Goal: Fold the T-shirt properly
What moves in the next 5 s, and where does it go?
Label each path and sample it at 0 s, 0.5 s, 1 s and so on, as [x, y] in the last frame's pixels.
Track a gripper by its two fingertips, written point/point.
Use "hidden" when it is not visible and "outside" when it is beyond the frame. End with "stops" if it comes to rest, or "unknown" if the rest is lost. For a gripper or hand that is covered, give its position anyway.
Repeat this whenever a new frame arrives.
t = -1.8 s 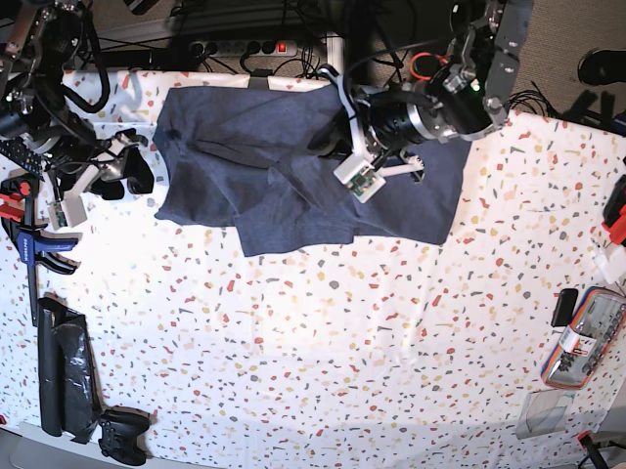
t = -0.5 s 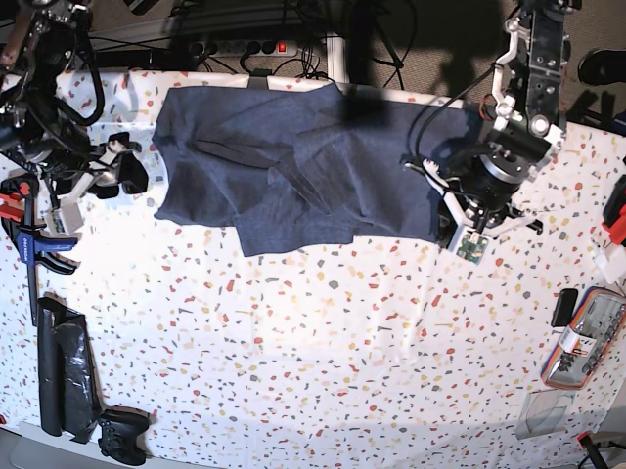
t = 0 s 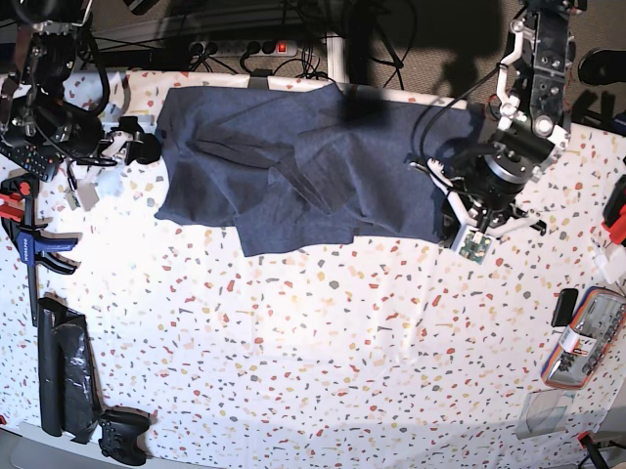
dark blue T-shirt: [309, 165] [309, 165] [309, 165] [310, 165] [314, 165] [277, 160] [310, 167] [343, 174] [377, 181] stops
robot's left gripper: [448, 240]/[443, 237] [448, 238]/[443, 235] [448, 233]/[443, 230] [448, 233]/[443, 230] [448, 233]/[443, 230] [464, 204]/[459, 202] [463, 182]/[458, 181] [460, 181]/[456, 179] [461, 181]/[457, 179] [525, 207]/[521, 206] [437, 243]/[436, 242]
robot's right gripper: [158, 168]/[137, 173] [217, 166]/[197, 174] [161, 165]/[140, 172] [200, 169]/[181, 172] [208, 166]/[207, 166] [157, 183]/[156, 184] [271, 219]/[270, 220] [437, 221]/[435, 223] [521, 177]/[501, 203] [504, 239]/[478, 275] [331, 292]/[331, 293]

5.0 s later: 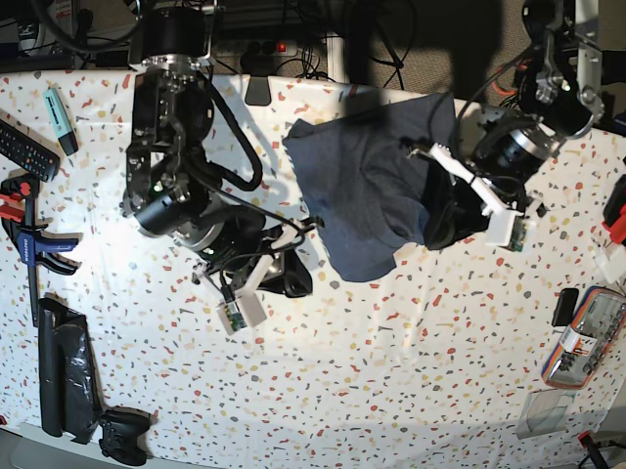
dark blue T-shirt: [376, 182] [376, 182] [376, 182] [363, 181] [334, 179] [321, 173] [321, 173] [316, 176] [298, 187] [297, 189] [295, 192]
robot's left gripper: [437, 243]/[436, 242] [345, 167]/[343, 166] [468, 144]/[467, 144] [445, 147]/[444, 147] [399, 189]/[398, 189] [377, 253]/[376, 253] [413, 191]/[412, 191] [394, 165]/[393, 165] [358, 221]/[357, 221] [370, 239]/[369, 239] [450, 214]/[449, 214]
robot's right gripper: [331, 292]/[331, 293] [329, 270]/[328, 271] [337, 273]/[337, 273] [359, 223]/[359, 223] [325, 203]/[324, 203] [329, 208]/[329, 208] [237, 192]/[236, 192] [254, 168]/[254, 168] [291, 162]/[291, 163] [273, 185]/[273, 186] [179, 171]/[178, 171]

